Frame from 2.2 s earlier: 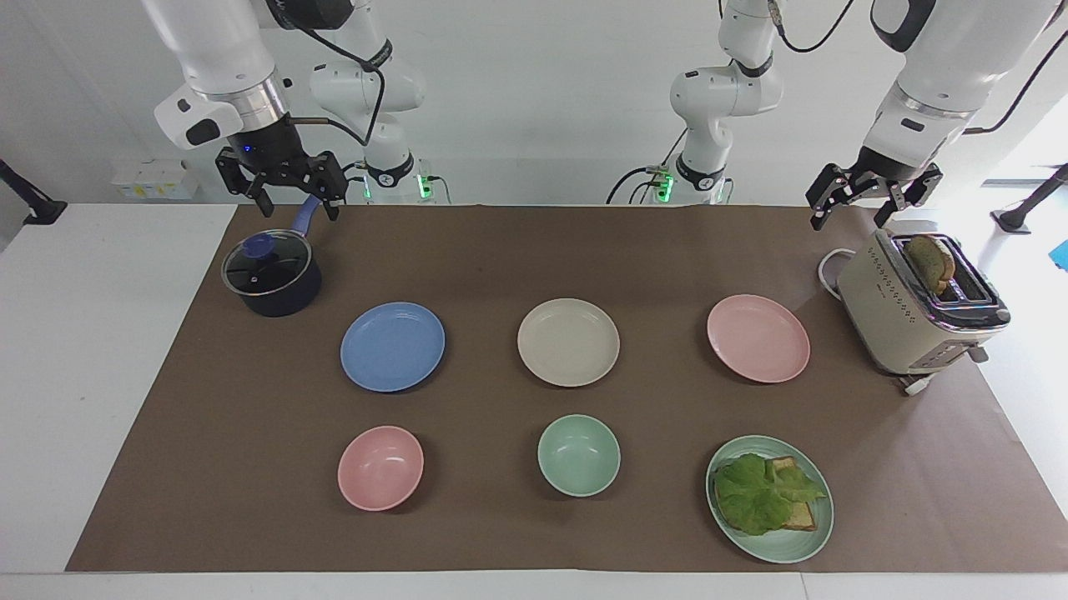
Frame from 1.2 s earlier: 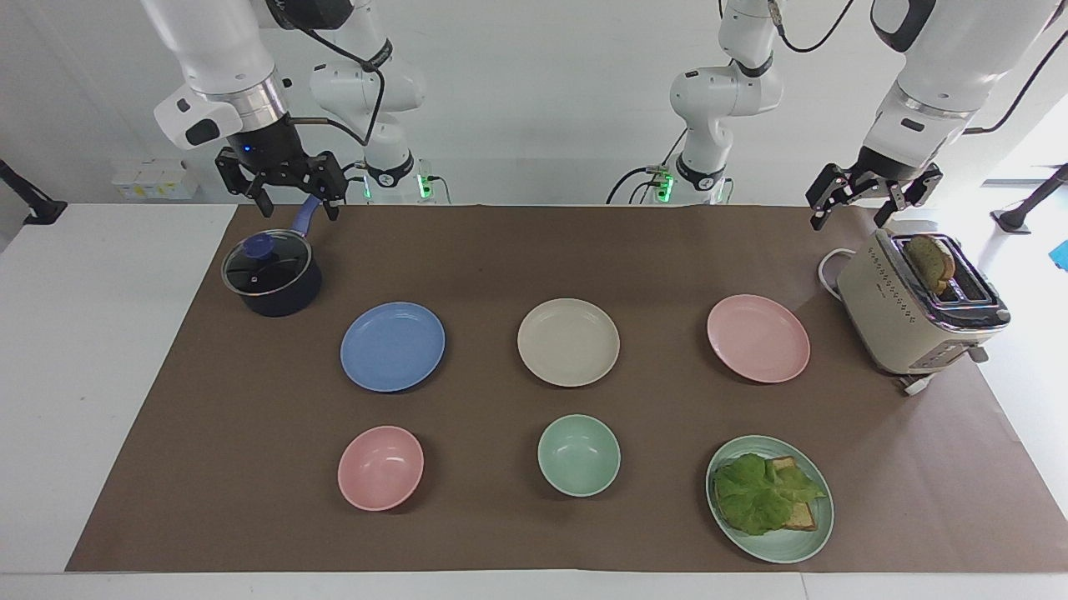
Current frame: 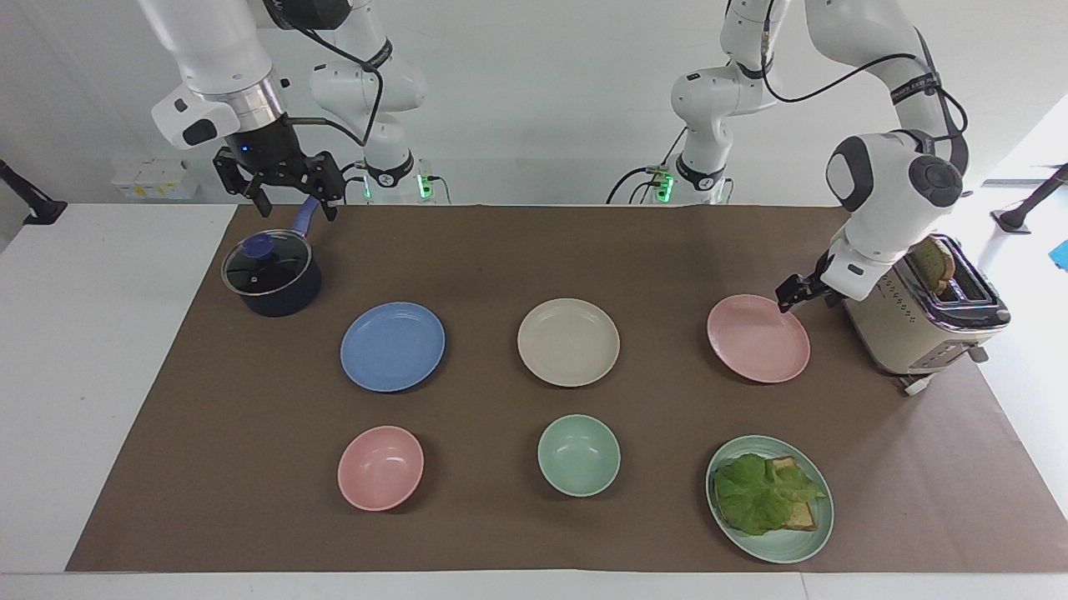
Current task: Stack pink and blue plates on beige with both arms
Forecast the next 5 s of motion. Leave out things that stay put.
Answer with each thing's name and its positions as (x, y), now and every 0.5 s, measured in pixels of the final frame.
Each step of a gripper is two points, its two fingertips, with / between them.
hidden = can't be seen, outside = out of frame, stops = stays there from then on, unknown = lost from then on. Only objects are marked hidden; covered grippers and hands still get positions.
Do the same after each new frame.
pink plate: (758, 338) (758, 338) (759, 334) (758, 319) (681, 311) (599, 326) (572, 337) stops
robot's left gripper: (785, 308)/(829, 302) (781, 322)/(819, 315) (797, 318)/(810, 314) (803, 301)/(805, 300) (732, 288)/(734, 287) (640, 302)/(641, 302) (614, 322)/(626, 318) (642, 323)/(680, 311) (756, 278)/(803, 275) (807, 234)/(862, 232) (820, 232)/(875, 229)

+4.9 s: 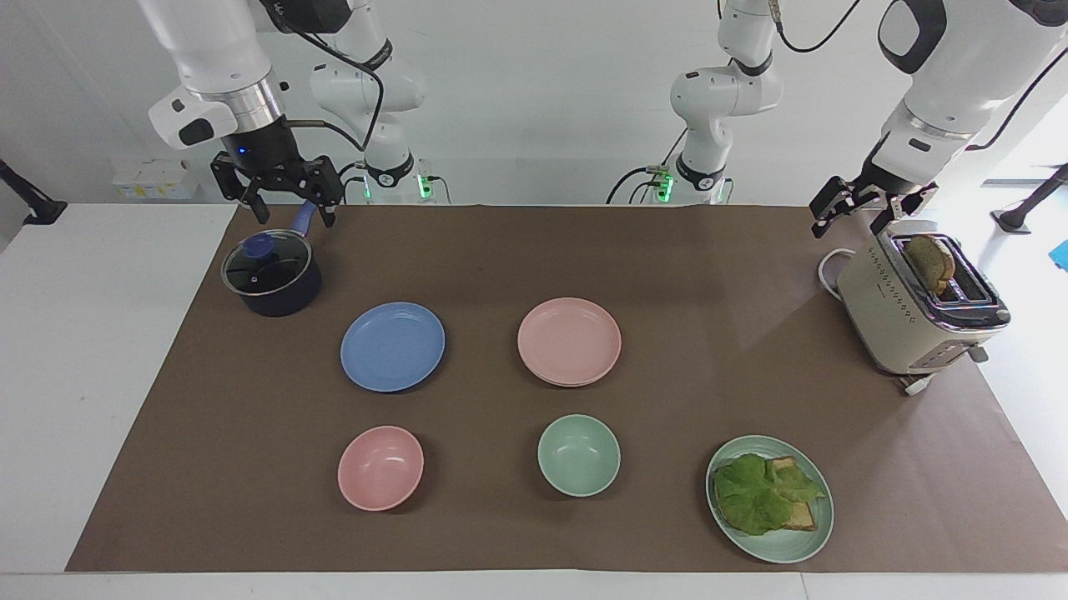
blue plate: (392, 347) (392, 347) (392, 347) (392, 347) (392, 347) (394, 346) (402, 348) (408, 356) (419, 351) (453, 335) (510, 320)
robot's right gripper: (267, 218)/(328, 222) (277, 246)/(335, 249) (293, 304)/(348, 306) (309, 346)/(359, 346) (323, 358)/(370, 357) (338, 365)/(365, 364) (348, 364)/(357, 364) (352, 362)/(354, 361) (363, 354)/(365, 353) (395, 337)/(397, 337) (454, 322)/(456, 321)

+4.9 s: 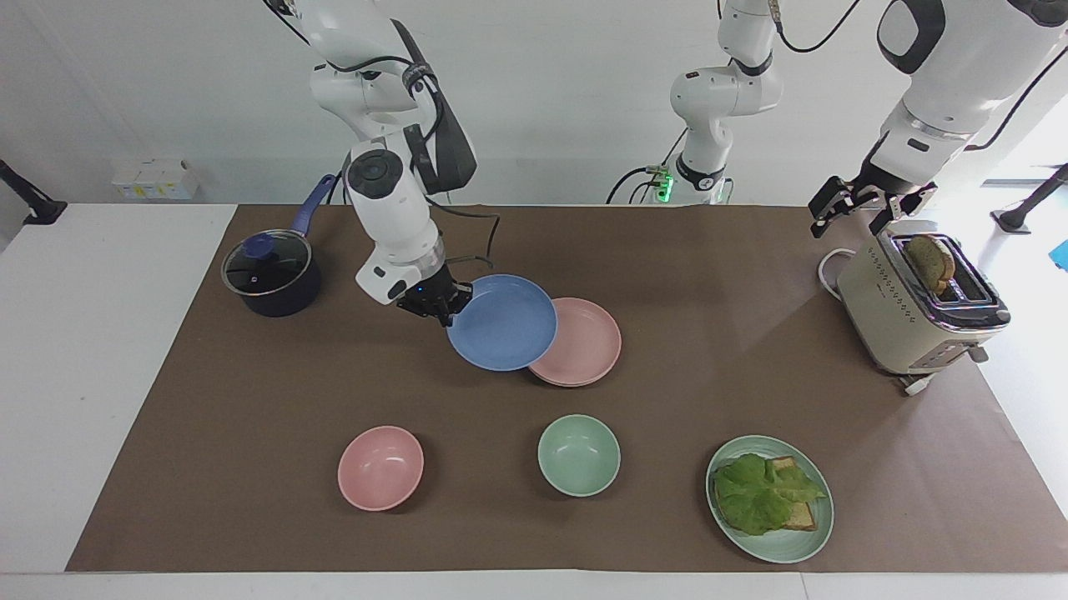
blue plate: (502, 322) (544, 317) (558, 325) (569, 328) (570, 330) stops
robot's right gripper: (446, 324)/(448, 323) (492, 317)/(494, 317) (508, 330)/(509, 330) (518, 331)/(520, 331) (519, 335)/(521, 334) (511, 339)/(533, 335) (451, 333)/(501, 327) (330, 255)/(386, 258) (302, 223)/(362, 229) (298, 203)/(359, 209) (278, 203)/(339, 210)

